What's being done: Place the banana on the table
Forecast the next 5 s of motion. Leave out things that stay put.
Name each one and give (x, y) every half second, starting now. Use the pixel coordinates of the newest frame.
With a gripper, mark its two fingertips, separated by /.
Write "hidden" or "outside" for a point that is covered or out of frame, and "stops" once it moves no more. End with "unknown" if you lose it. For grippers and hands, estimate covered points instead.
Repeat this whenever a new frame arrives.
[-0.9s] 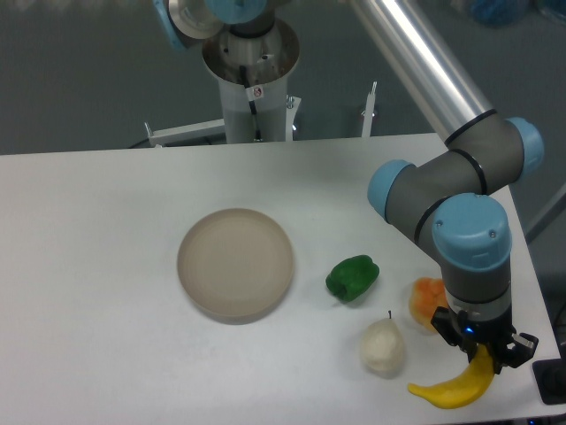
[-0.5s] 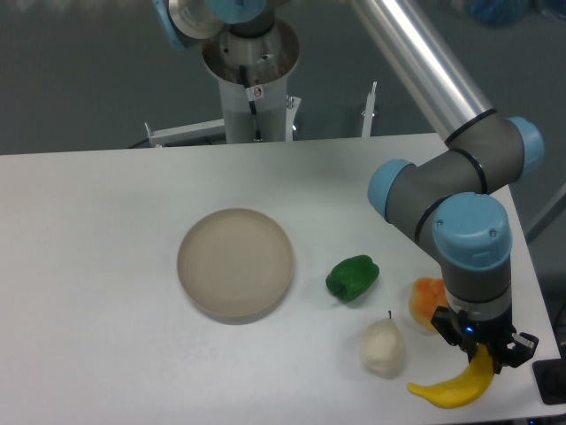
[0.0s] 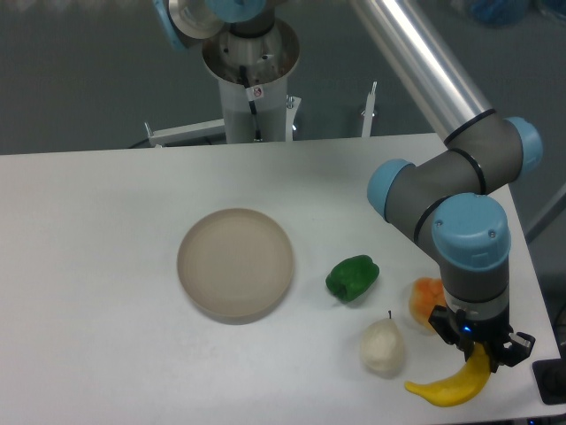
yellow banana: (456, 385) (452, 380) (435, 332) (430, 259) (422, 220) (412, 227) (403, 233) (396, 239) stops
gripper: (495, 365)/(473, 357) (492, 364)/(471, 355) (474, 324)/(454, 315) (464, 250)/(447, 239) (454, 217)/(441, 206) (435, 219)/(423, 207) (429, 234)/(418, 222) (424, 236)/(412, 225) (419, 237)/(407, 227) stops

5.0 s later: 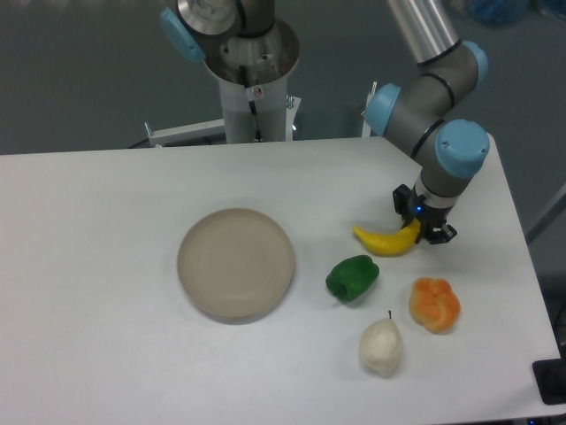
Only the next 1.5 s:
gripper: (419, 238)/(407, 227) (421, 242)/(403, 225) (444, 246)/(410, 216) (466, 255)/(426, 226)

